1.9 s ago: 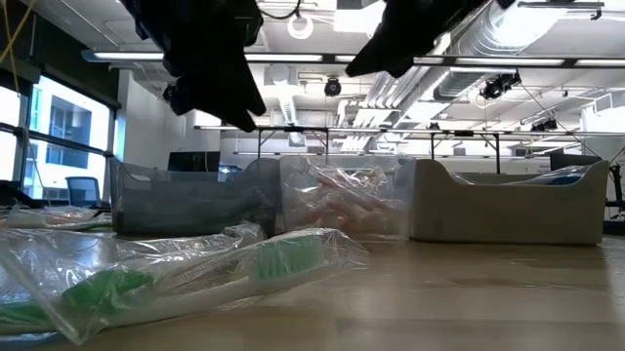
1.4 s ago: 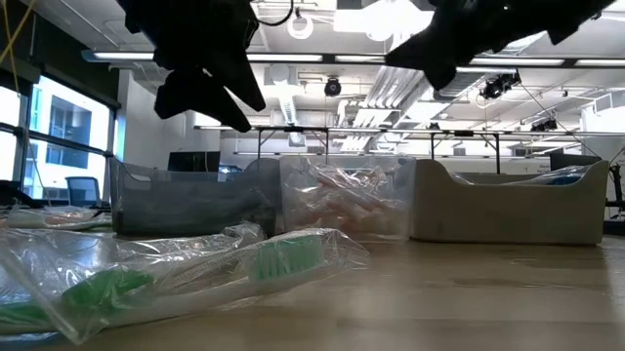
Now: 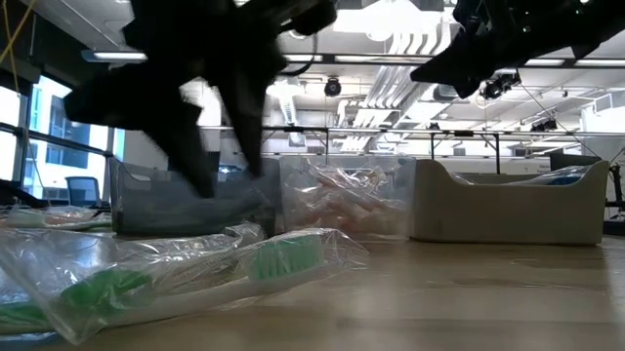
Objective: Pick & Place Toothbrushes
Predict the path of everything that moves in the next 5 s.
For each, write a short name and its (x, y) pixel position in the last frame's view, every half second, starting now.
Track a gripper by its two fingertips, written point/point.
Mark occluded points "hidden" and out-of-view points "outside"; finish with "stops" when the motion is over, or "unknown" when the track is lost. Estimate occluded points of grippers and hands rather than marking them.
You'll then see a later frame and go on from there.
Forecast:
wrapped green toothbrush: (112, 255) (111, 256) (110, 256) (116, 235) (134, 187) (151, 138) (197, 80) (225, 76) (223, 116) (217, 149) (217, 174)
wrapped green toothbrush: (171, 290) (170, 290) (170, 289) (163, 287) (144, 282) (125, 278) stops
robot's left gripper: (205, 194)/(249, 176) (199, 224)/(243, 210) (196, 265)/(243, 255) (200, 267)/(219, 264) (220, 248)/(222, 247) (234, 138)/(234, 138) (246, 53)/(246, 53) (264, 67)/(264, 67) (234, 114)/(234, 114) (237, 159)/(237, 159) (240, 175)/(240, 175)

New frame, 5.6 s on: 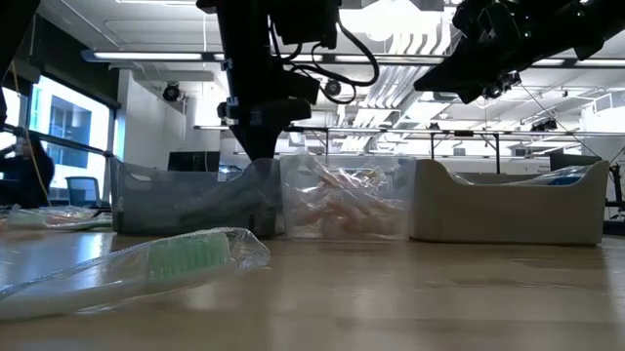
robot's left gripper: (264, 175)/(264, 175) (265, 176)/(265, 176) (248, 176)/(252, 178) (258, 144)/(264, 146) (219, 106)/(221, 107) (220, 69)/(220, 69) outside outside (166, 9)/outside (32, 142)/outside outside
robot's right gripper: (414, 86)/(414, 86) (414, 86)/(414, 86) (414, 86)/(414, 86) (414, 86)/(414, 86) (418, 94)/(418, 94) (419, 98)/(419, 98) (420, 98)/(419, 98) (420, 98)/(420, 98) (420, 100)/(420, 100) (422, 102)/(422, 102) (424, 107)/(424, 107)

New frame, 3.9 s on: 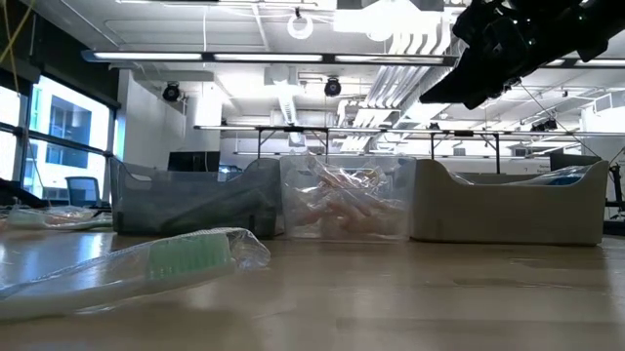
wrapped green toothbrush: (125, 278) (125, 278) (125, 278) (119, 276) (115, 275) (114, 275) (113, 194) (118, 83) (155, 78) (205, 102) (203, 133)
robot's left gripper: outside (62, 111)/(27, 45) outside outside outside outside outside (123, 69)/(123, 69) (200, 67)/(200, 67) (235, 91)/(235, 91) (223, 126)/(223, 126)

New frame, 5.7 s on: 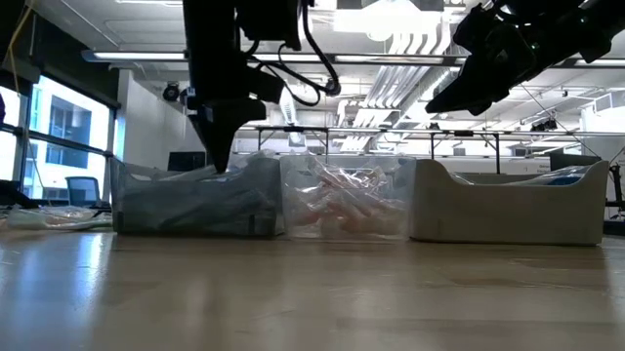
wrapped green toothbrush: (213, 209) (213, 209) (213, 209) (213, 209) (213, 209) (215, 209) (222, 210) (229, 210) stops
wrapped green toothbrush: (200, 177) (198, 184) (193, 198) (193, 198) (193, 198) (196, 198) (202, 198) (209, 198) stops
translucent gray bin: (196, 199) (196, 199) (196, 199) (196, 199) (196, 199) (199, 199) (206, 199) (214, 200) stops
clear bin of pink toothbrushes: (347, 198) (347, 198) (347, 198) (347, 198) (347, 198) (351, 198) (363, 198) (377, 199) stops
beige bin: (508, 204) (508, 204) (508, 204) (508, 204) (508, 204) (510, 204) (516, 204) (522, 204) stops
robot's left gripper: (219, 169)/(219, 169) (220, 166)/(224, 170) (226, 167)/(231, 171) (249, 150)/(251, 151) (262, 155)/(262, 155) (263, 180)/(264, 180) (284, 181)/(284, 181) (283, 193)/(283, 193) (266, 171)/(266, 171) (261, 172)/(261, 172) (271, 170)/(271, 170)
robot's right gripper: (425, 109)/(425, 109) (425, 109)/(425, 109) (425, 109)/(425, 109) (425, 109)/(425, 109) (453, 147)/(453, 147) (492, 179)/(492, 179) (504, 192)/(504, 192) (495, 189)/(495, 189) (485, 159)/(485, 159) (479, 160)/(479, 160) (458, 169)/(458, 169)

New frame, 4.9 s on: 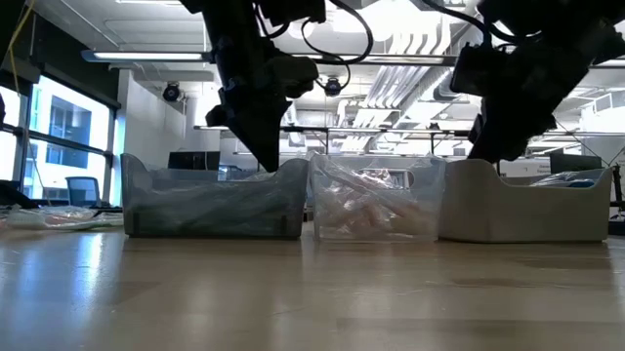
robot's left gripper: (270, 170)/(270, 170) (270, 170)/(270, 170) (269, 170)/(269, 170) (243, 110)/(243, 110) (191, 95)/(191, 95) (168, 148)/(168, 148) (171, 159)/(171, 159) (166, 160)/(169, 161) (148, 177)/(152, 177) (150, 192)/(154, 193) (111, 218)/(113, 220)
robot's right gripper: (464, 173)/(464, 173) (448, 160)/(448, 161) (450, 148)/(450, 149) (448, 76)/(448, 76) (421, 70)/(422, 70) (413, 67)/(413, 67) (415, 75)/(415, 75) (418, 80)/(418, 81) (421, 89)/(421, 90) stops

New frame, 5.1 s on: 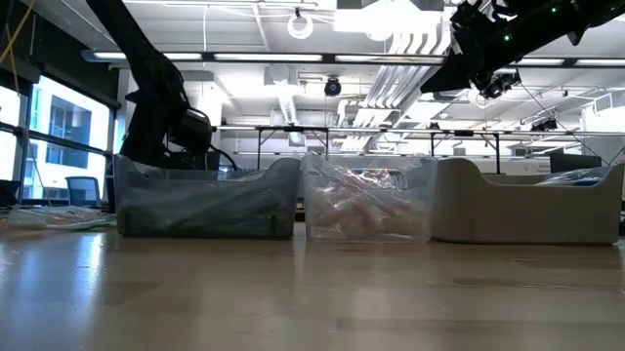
wrapped blue toothbrush: (90, 216) (92, 216) hidden hidden (273, 114) (295, 90) (321, 61) (342, 39) (349, 39) (364, 45) (365, 43)
wrapped pink toothbrush: (51, 217) (51, 217) (67, 214) (90, 210) (100, 216) stops
robot's left gripper: (114, 221)/(116, 223) (115, 222)/(116, 223) (134, 213)/(134, 213) (194, 177)/(194, 177) (266, 124)/(267, 124) (309, 86)/(310, 85) (337, 43)/(337, 42) (346, 34)/(346, 33) (355, 34)/(355, 33) (368, 42)/(368, 41) (368, 41)/(368, 40)
robot's right gripper: (421, 90)/(421, 90) (421, 90)/(421, 90) (421, 90)/(421, 90) (421, 90)/(421, 90) (421, 90)/(421, 90) (416, 78)/(416, 78) (407, 64)/(407, 64) (368, 58)/(373, 65) (360, 45)/(361, 55) (360, 47)/(361, 57) (360, 50)/(361, 55)

